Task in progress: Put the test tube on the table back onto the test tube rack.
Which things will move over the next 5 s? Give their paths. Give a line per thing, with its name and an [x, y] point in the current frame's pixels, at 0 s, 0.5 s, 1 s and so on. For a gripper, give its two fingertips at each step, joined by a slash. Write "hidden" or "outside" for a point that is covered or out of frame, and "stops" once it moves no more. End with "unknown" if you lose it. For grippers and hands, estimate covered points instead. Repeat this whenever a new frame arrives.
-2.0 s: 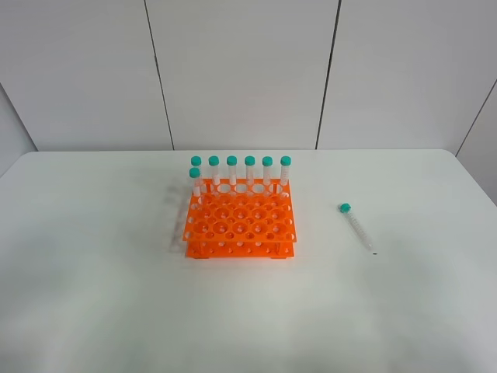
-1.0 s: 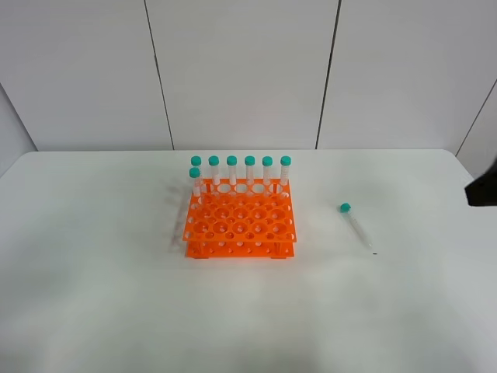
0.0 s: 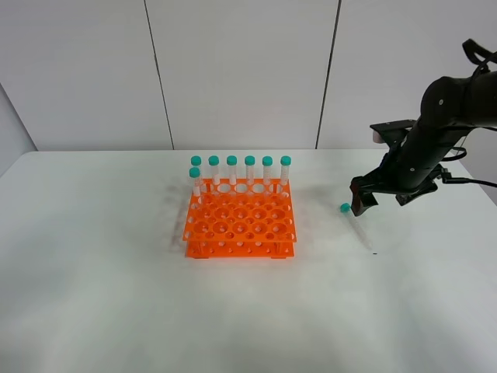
clear test tube with teal cap: [357, 227] [357, 227] [357, 227] [364, 223] [404, 159] [347, 152] [298, 181] [262, 185] [245, 181] [238, 183] [237, 183]
left gripper: outside outside outside outside outside outside outside outside [147, 114]/[126, 137] [191, 117]/[172, 140] [213, 122]/[193, 146]
right gripper: [356, 214]/[401, 204] [346, 232]/[388, 222] [349, 239]/[382, 230] [364, 233]/[375, 229] [402, 172]/[412, 166] [348, 167]/[359, 162] [302, 199]/[313, 192] [265, 205]/[276, 197] [247, 200]/[258, 192] [240, 200]/[250, 193] [238, 200]/[248, 193]

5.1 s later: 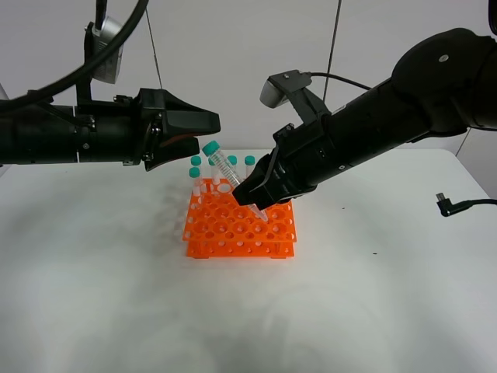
left gripper: [218, 124]/[198, 147] [221, 123]/[201, 147] [222, 125]/[203, 148] [224, 128]/[206, 150] [224, 131]/[207, 151] [220, 136]/[209, 150] [218, 138]/[209, 149] stops
right gripper: [238, 200]/[248, 193] [235, 200]/[245, 192] [234, 199]/[244, 192] [234, 199]/[244, 191] [233, 198]/[243, 190] [232, 197]/[243, 189] [233, 190]/[252, 182] [235, 180]/[267, 171] [274, 173]/[313, 163] [368, 172]/[407, 158] [447, 170]/[485, 154]

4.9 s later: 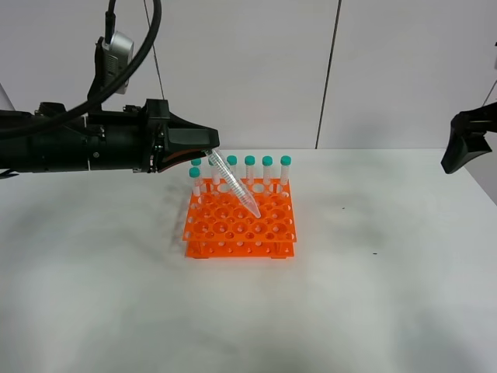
clear test tube with teal cap: [231, 180] [231, 180] [231, 180] [231, 180] [231, 177] [230, 164] [203, 158] [165, 155] [164, 159] [202, 173] [216, 183]
left gripper: [217, 139]/[208, 149] [217, 139]/[208, 149] [217, 139]/[208, 149] [217, 139]/[208, 149] [217, 136]/[207, 147] [212, 119]/[203, 130] [191, 116]/[182, 127] [162, 118]/[155, 128] [169, 129]/[162, 133] [214, 150]/[206, 143] [234, 166]/[225, 157]

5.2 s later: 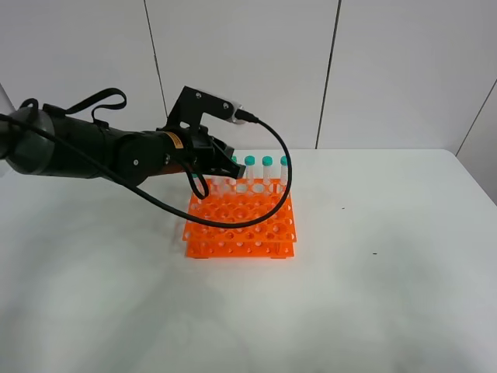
clear test tube with teal cap: [221, 187] [216, 184] [216, 191] [216, 195] [217, 198] stops
left gripper: [241, 172]/[231, 163] [235, 168]/[224, 159] [235, 175]/[224, 166] [235, 180]/[225, 171] [235, 185]/[225, 174] [236, 191]/[226, 178] [237, 192]/[226, 179] [238, 191]/[227, 179] [238, 192]/[227, 178] [237, 188]/[229, 174] [232, 156]/[227, 143]

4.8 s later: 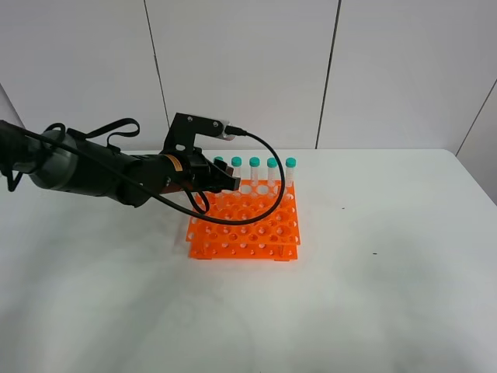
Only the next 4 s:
left gripper: [237, 184]/[231, 172] [220, 139]/[214, 125] [173, 157]/[164, 136] [118, 212]/[126, 190] [54, 244]/[55, 207] outside outside outside outside

